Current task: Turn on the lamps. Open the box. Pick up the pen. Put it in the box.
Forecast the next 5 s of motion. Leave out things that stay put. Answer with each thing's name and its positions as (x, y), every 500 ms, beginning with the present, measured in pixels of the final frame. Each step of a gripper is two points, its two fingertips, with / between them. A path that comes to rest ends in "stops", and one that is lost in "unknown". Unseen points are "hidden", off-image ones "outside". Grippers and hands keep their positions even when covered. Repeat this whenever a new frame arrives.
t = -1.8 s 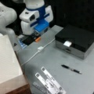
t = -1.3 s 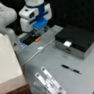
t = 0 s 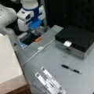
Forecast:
gripper: (30, 33)/(38, 27) (32, 36)/(40, 29) (32, 38)/(39, 32) (31, 39)/(36, 35) (34, 38)/(35, 38) (36, 41)/(36, 41) (36, 44)/(36, 44) (37, 47)/(37, 46) (37, 49)/(37, 49) (38, 48)/(38, 48) (38, 48)/(38, 48)

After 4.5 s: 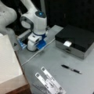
gripper: (38, 48)/(38, 48) (38, 48)/(38, 48) (38, 50)/(38, 50) (37, 53)/(37, 53) (37, 51)/(37, 51) (35, 47)/(35, 47) (34, 44)/(34, 44) (32, 41)/(34, 39) (30, 40)/(37, 35) (32, 39)/(41, 32) (40, 36)/(49, 29)

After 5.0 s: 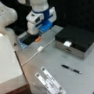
gripper: (40, 36)/(49, 29) (47, 37)/(56, 29) (54, 40)/(63, 31) (60, 51)/(67, 40) (64, 54)/(69, 42) (65, 52)/(69, 40) (63, 50)/(67, 39) (65, 49)/(68, 38) (65, 49)/(68, 39) (66, 50)/(70, 39) (68, 48)/(70, 41)

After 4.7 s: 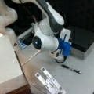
black box lid with white tab: (76, 36) (76, 36) (76, 35) (77, 34) (77, 32) (77, 29) (78, 26) (79, 24) (80, 22) (80, 21) (81, 20)
gripper: (67, 50)/(71, 39) (69, 47)/(70, 42) (70, 44)/(70, 42) (69, 42)/(70, 40) (69, 38)/(70, 36) (69, 32)/(70, 30) (70, 30)/(71, 28) (72, 27)/(73, 25) (74, 23)/(75, 21) (76, 19)/(77, 17) (79, 16)/(79, 14)

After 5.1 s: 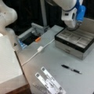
black box lid with white tab: (82, 20) (82, 19) (83, 19) (84, 18) (84, 18) (85, 18) (85, 18) (86, 18) stops
gripper: (79, 16)/(80, 14) (83, 15)/(84, 12) (84, 18)/(88, 7) (85, 17)/(88, 4) (86, 15)/(89, 3) (86, 14)/(90, 1) (87, 14)/(91, 2) (89, 17)/(92, 5) (89, 13)/(92, 1) (85, 12)/outside (80, 15)/(85, 3)

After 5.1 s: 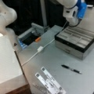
gripper: (79, 16)/(84, 4) (74, 22)/(79, 10) (66, 27)/(73, 16) (60, 33)/(67, 23) (57, 38)/(64, 29) (58, 43)/(65, 34) (59, 48)/(65, 39) (63, 54)/(66, 44) (66, 60)/(66, 50) (67, 63)/(66, 53) (69, 66)/(68, 56)

